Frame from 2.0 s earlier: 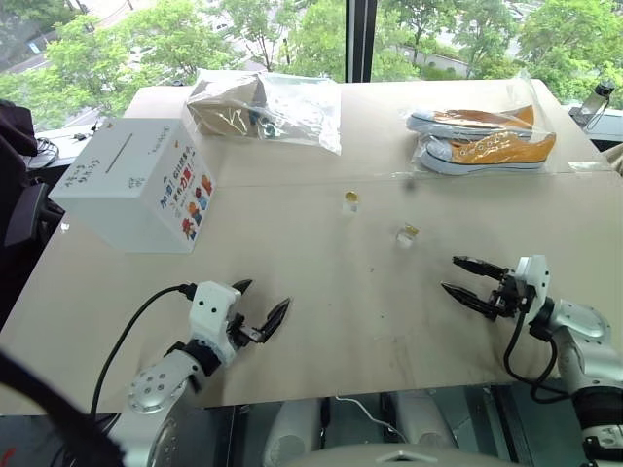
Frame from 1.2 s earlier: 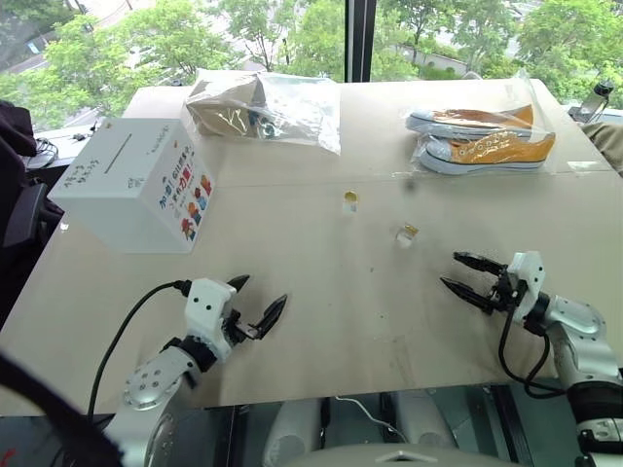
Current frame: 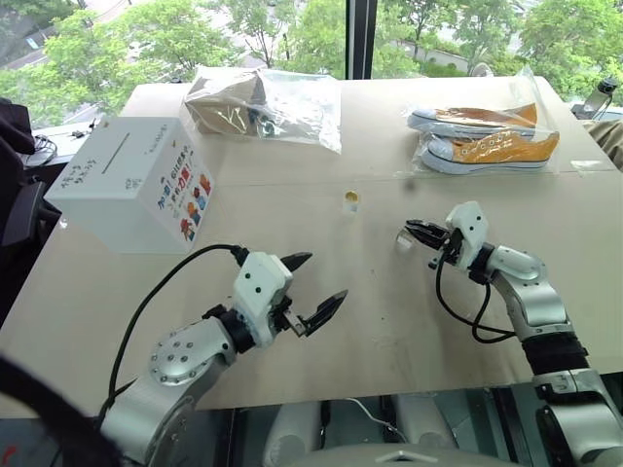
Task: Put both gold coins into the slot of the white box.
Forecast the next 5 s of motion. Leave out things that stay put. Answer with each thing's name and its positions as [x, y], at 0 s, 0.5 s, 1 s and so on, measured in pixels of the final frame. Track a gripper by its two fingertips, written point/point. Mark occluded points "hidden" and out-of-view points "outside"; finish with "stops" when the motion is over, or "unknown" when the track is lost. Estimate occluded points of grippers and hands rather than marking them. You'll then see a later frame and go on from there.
gold coin: [411, 230] [408, 220] [354, 193] [343, 192] [338, 196] [335, 201] [332, 205] [334, 199] [335, 197] [336, 198] [304, 181]
left gripper: [312, 254]/[348, 290] [309, 237]/[346, 270] [327, 207]/[349, 211] [331, 191]/[340, 192] [333, 189]/[338, 190] [330, 192]/[336, 193] [328, 195]/[333, 197] [328, 192]/[332, 194] [325, 192]/[329, 193] [330, 192]/[335, 193] [296, 175]/[300, 177]
right gripper: [407, 222]/[405, 227] [404, 205]/[403, 210] [356, 174]/[353, 180] [344, 173]/[341, 179] [338, 177]/[336, 183] [335, 181]/[332, 186] [331, 185]/[329, 190] [334, 179]/[331, 185] [336, 177]/[333, 183] [333, 178]/[330, 186] [346, 170]/[346, 184]

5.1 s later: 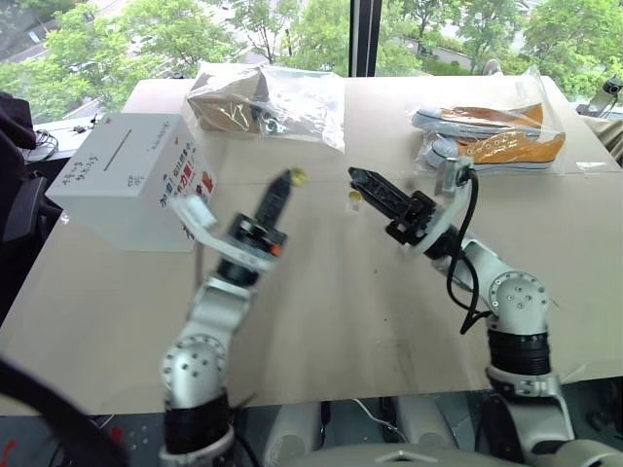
gold coin: [296, 177] [128, 107] [87, 118] [85, 158] [86, 162] [90, 163] hidden hidden hidden hidden hidden
gold coin: [354, 196] [353, 196] [350, 196] [350, 196] [350, 196] hidden [349, 196] [341, 196] [329, 196] [313, 199] [314, 201]
left gripper: [287, 171]/[291, 173] [124, 95]/[128, 97] [83, 104]/[88, 107] [83, 148]/[87, 151] [86, 151]/[90, 154] [89, 153]/[97, 155] [106, 165]/[129, 168] [221, 200]/[246, 220] [223, 219]/[247, 239] [221, 226]/[245, 244] [234, 223]/[259, 238]
right gripper: [349, 168]/[350, 183] [347, 154]/[341, 208] [343, 144]/[337, 198] [340, 142]/[333, 197] [340, 140]/[333, 195] [343, 139]/[335, 193] [344, 148]/[335, 199] [353, 180]/[332, 209] [341, 188]/[330, 203] [333, 189]/[328, 197] [341, 180]/[326, 200]

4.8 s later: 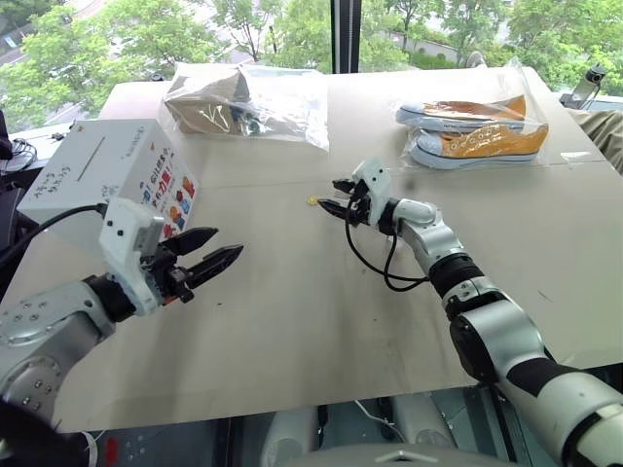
gold coin: [312, 201] [317, 200] [321, 199] [325, 199] [331, 201] [337, 203] [337, 202] hidden hidden hidden [344, 212]
left gripper: [218, 230]/[243, 246] [258, 213]/[281, 227] [298, 197]/[320, 207] [316, 193]/[336, 202] [318, 200]/[335, 209] [321, 207]/[335, 216] [316, 180]/[325, 183] [335, 200]/[341, 203] [341, 201]/[345, 204] [337, 197]/[341, 199] [340, 203]/[345, 206]
right gripper: [332, 182]/[317, 201] [355, 177]/[340, 198] [379, 173]/[363, 194] [390, 172]/[374, 193] [390, 172]/[373, 194] [390, 173]/[373, 195] [386, 171]/[369, 192] stops

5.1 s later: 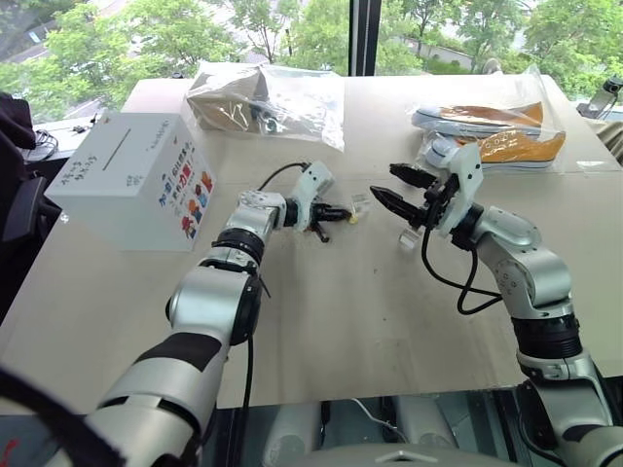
gold coin: [351, 219] [366, 257] [361, 258] [368, 257] [371, 257] [372, 264] [372, 265] [365, 264] [360, 263] [356, 260] [336, 247]
left gripper: [348, 212]/[351, 215] [351, 258]/[356, 264] [286, 262]/[292, 271] [271, 266]/[289, 301] [265, 263]/[286, 308] [271, 262]/[292, 307] [273, 261]/[295, 306] [272, 259]/[294, 304] [271, 258]/[294, 302] [273, 259]/[294, 300] [286, 246]/[306, 270]
right gripper: [389, 167]/[370, 188] [390, 188]/[374, 212] [368, 237]/[361, 265] [367, 242]/[360, 268] [363, 255]/[361, 264] [366, 257]/[366, 264] [371, 260]/[371, 270] [364, 256]/[360, 285] [360, 254]/[355, 275] [355, 253]/[354, 266] [336, 239]/[336, 255]

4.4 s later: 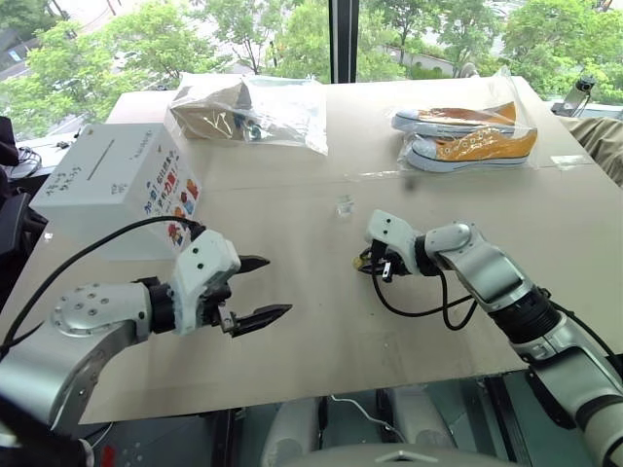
gold coin: [360, 263] [340, 250] [320, 237] [311, 232] [309, 233] [283, 212] [165, 145] [113, 130] hidden hidden hidden
left gripper: [271, 262]/[292, 306] [283, 248]/[303, 276] [296, 235]/[315, 246] [304, 227]/[319, 231] [306, 226]/[311, 230] [282, 206]/[286, 209] [165, 137]/[169, 140] [105, 127]/[109, 130] [84, 140]/[89, 143] [90, 159]/[93, 161] [64, 105]/[105, 109]
right gripper: [359, 256]/[357, 269] [340, 242]/[339, 257] [321, 228]/[322, 246] [311, 223]/[311, 241] [309, 223]/[308, 241] [325, 193]/[314, 231] [331, 152]/[318, 192] [333, 137]/[320, 177] stops

